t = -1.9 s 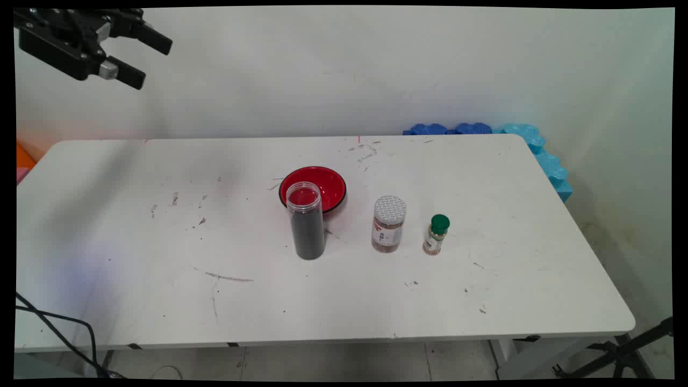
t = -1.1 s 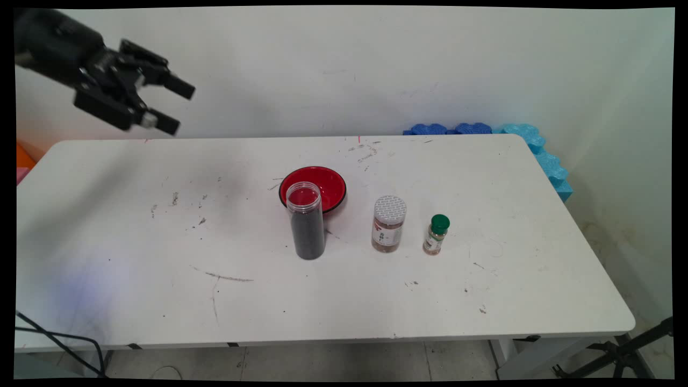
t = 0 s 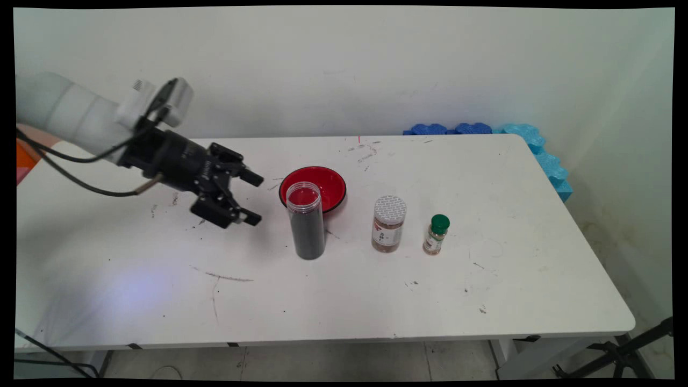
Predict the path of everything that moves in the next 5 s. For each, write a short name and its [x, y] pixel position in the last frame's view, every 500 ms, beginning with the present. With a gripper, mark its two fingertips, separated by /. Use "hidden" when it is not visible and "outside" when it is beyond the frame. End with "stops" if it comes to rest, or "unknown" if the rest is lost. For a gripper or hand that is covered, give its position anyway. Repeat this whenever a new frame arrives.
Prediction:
tall clear jar of black grains: [306, 220] [306, 220] [306, 220] [306, 220] [307, 221] [307, 223] [304, 210] [298, 191] [291, 169] [283, 145] [283, 142]
black two-finger gripper: [259, 220]/[261, 182] [281, 223]/[281, 186] [294, 229]/[291, 193] [302, 230]/[299, 195] [306, 229]/[303, 199] [310, 228]/[307, 203] [305, 215]/[304, 190] [297, 197]/[297, 169] [289, 174]/[291, 146] [281, 147]/[286, 121] [283, 139]/[284, 118]

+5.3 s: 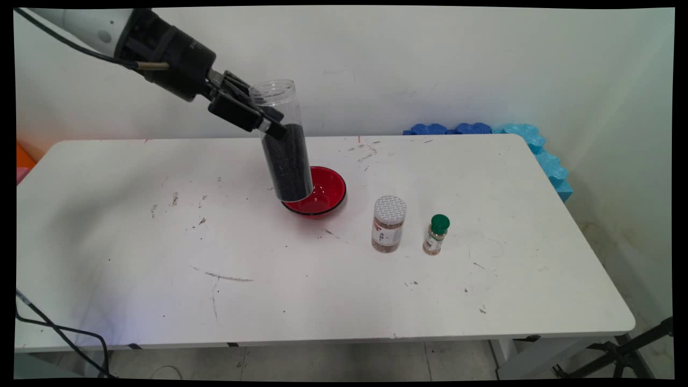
tall clear jar of black grains: [284, 140] [289, 152] [296, 159] [303, 164] [309, 167] [315, 169] [320, 175] [327, 175] [335, 172] [341, 166] [346, 160]
black two-finger gripper: [285, 134]/[283, 116] [293, 143]/[288, 131] [302, 146]/[294, 143] [309, 144]/[296, 150] [314, 142]/[297, 156] [319, 143]/[299, 163] [324, 147]/[302, 172] [329, 148]/[308, 176] [334, 146]/[314, 176] [337, 142]/[320, 174] [340, 138]/[326, 171]

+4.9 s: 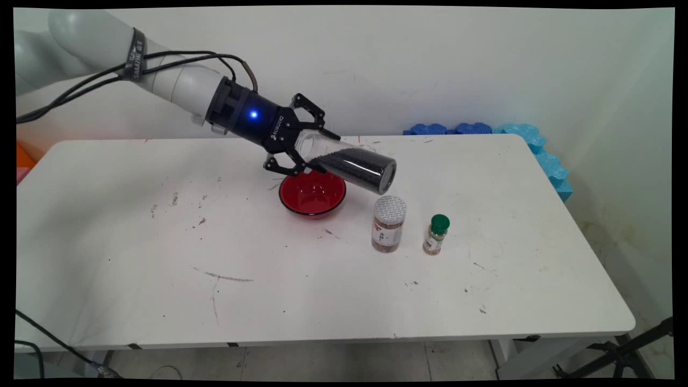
tall clear jar of black grains: [345, 161] [349, 156] [350, 151] [349, 148] [350, 146] [350, 143] [351, 139] [351, 134] [351, 130] stops
black two-finger gripper: [340, 139]/[325, 172] [342, 135]/[329, 168] [342, 131]/[331, 165] [341, 129]/[331, 162] [341, 127]/[332, 161] [341, 125]/[333, 158] [341, 122]/[334, 154] [341, 118]/[335, 149] [340, 114]/[335, 145] stops

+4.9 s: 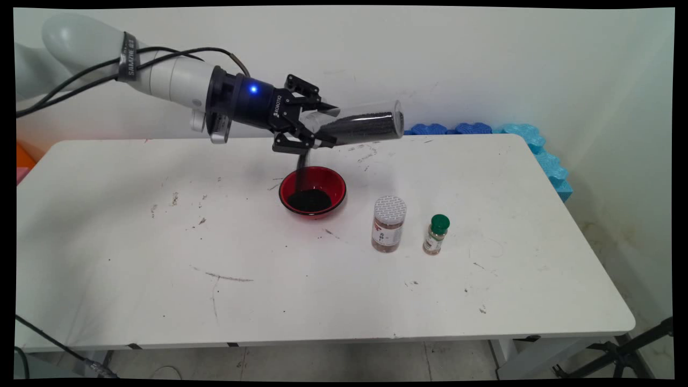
tall clear jar of black grains: [351, 126] [351, 126] [351, 126] [349, 130] [347, 133] [346, 135] [344, 134] [340, 132] [334, 129] [327, 133] [315, 143]
black two-finger gripper: [339, 109]/[335, 141] [340, 108]/[336, 141] [341, 108]/[334, 143] [341, 110]/[331, 146] [342, 111]/[329, 147] [342, 111]/[327, 147] [342, 105]/[326, 138] [340, 104]/[324, 129] [335, 108]/[321, 120] [326, 120]/[319, 116] [315, 140]/[314, 122]

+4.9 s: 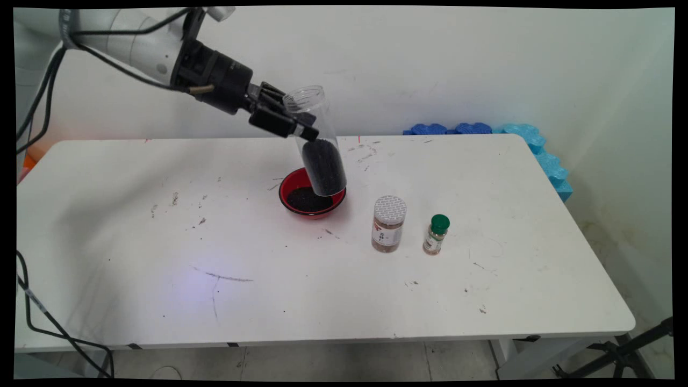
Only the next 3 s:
tall clear jar of black grains: [317, 140] [308, 150] [301, 171] [295, 197] [289, 223] [289, 232] [288, 238]
black two-finger gripper: [317, 135]/[315, 119] [307, 152]/[310, 128] [300, 176]/[304, 148] [295, 204]/[298, 174] [289, 231]/[291, 200] [289, 241]/[291, 212] [288, 247]/[291, 219]

